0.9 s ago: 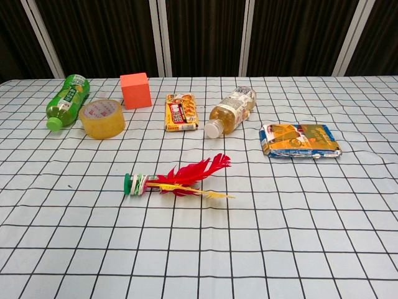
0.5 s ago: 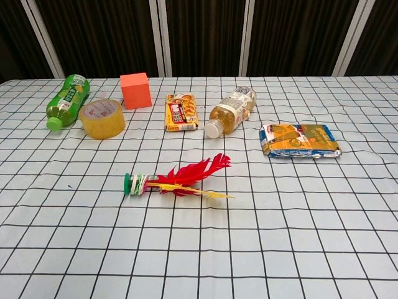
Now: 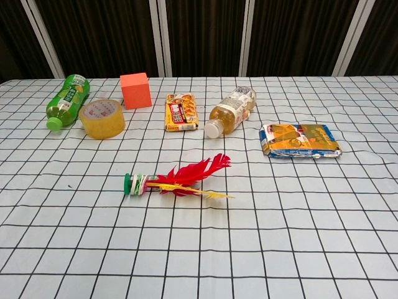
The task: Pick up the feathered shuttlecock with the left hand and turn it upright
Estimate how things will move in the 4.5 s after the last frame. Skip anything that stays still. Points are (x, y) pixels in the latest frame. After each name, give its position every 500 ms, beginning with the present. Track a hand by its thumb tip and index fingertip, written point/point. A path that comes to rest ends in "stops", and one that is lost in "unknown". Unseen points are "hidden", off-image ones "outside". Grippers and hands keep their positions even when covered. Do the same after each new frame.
feathered shuttlecock: (177, 180) (177, 180) (177, 180) (177, 180) (177, 180) (176, 181) (158, 161) (129, 145) (105, 144) (97, 147)
left robot hand: outside (135, 181)/(147, 155) (161, 187)/(170, 168) (179, 188)/(182, 178) (178, 188)/(179, 184) (175, 187)/(175, 184) (153, 155)/(152, 150) (118, 136)/(118, 120) (66, 130)/(71, 72) (32, 130)/(41, 34)

